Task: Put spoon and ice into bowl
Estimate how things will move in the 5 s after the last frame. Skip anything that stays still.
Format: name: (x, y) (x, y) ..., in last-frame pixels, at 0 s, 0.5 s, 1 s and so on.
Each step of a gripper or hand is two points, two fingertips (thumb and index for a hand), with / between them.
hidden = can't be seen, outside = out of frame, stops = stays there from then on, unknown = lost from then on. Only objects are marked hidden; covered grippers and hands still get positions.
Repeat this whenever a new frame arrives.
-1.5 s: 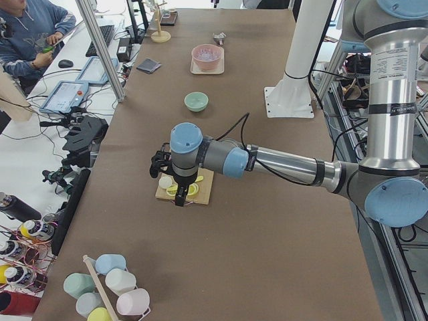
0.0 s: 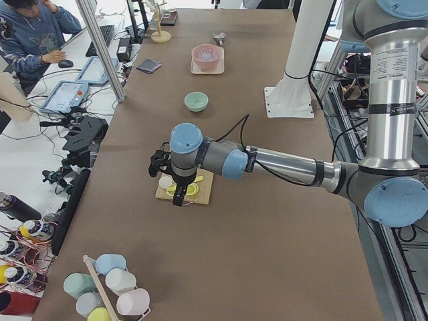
left gripper: (177, 206)/(179, 203) (176, 204)/(178, 201) (175, 203)/(177, 200) (176, 202)/(178, 198) (176, 196)/(178, 192) (176, 182)/(178, 179) (175, 169)/(177, 165) (175, 166)/(177, 162) (176, 163)/(178, 159) (176, 161)/(178, 156) (178, 159)/(179, 155)
right gripper: (214, 8)/(216, 8) (213, 8)/(217, 9) (213, 8)/(217, 10) (210, 19)/(216, 20) (206, 30)/(214, 31) (204, 38)/(211, 40) (202, 46)/(208, 48) (202, 50)/(207, 53) (203, 51)/(207, 53) (204, 52)/(207, 53) (202, 57)/(204, 58)
hand on the right: (45, 3)/(42, 1) (45, 3)/(42, 0) (45, 3)/(43, 0) (46, 4)/(44, 0) (46, 5)/(44, 1) (45, 4)/(43, 0) (44, 4)/(42, 0) (39, 4)/(36, 0) (37, 5)/(32, 1) stops

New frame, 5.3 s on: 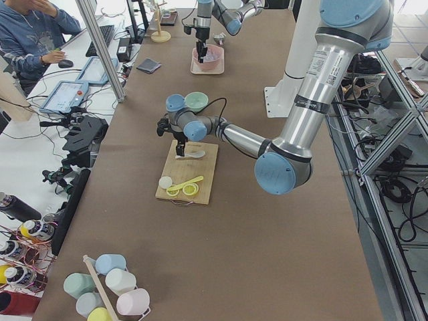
white spoon: (193, 155) (192, 153) (192, 150) (192, 138) (192, 115) (191, 98) (188, 102) hidden (188, 102) stops
clear ice cube: (201, 62) (202, 75) (203, 88) (203, 95) hidden hidden (197, 105) hidden (197, 105) stops
left gripper: (180, 157)/(181, 154) (181, 155)/(181, 151) (181, 152)/(182, 149) (183, 139)/(183, 137) (184, 116)/(185, 114) (184, 99)/(185, 96) (179, 103)/(180, 100) (175, 128)/(177, 125) (169, 161)/(172, 158) (171, 191)/(173, 187) (176, 209)/(178, 205)
right gripper: (200, 62)/(203, 62) (201, 75)/(203, 75) (202, 88)/(204, 89) (202, 84)/(205, 85) (202, 62)/(205, 64) (202, 43)/(206, 46) (203, 34)/(208, 38) (203, 27)/(206, 30) (205, 18)/(207, 20) (208, 13)/(209, 14) (210, 11)/(211, 12)
hand on the right: (36, 7)/(30, 1) (36, 7)/(30, 1) (36, 7)/(31, 1) (39, 6)/(34, 1) (44, 4)/(41, 0) (48, 2)/(46, 0) stops

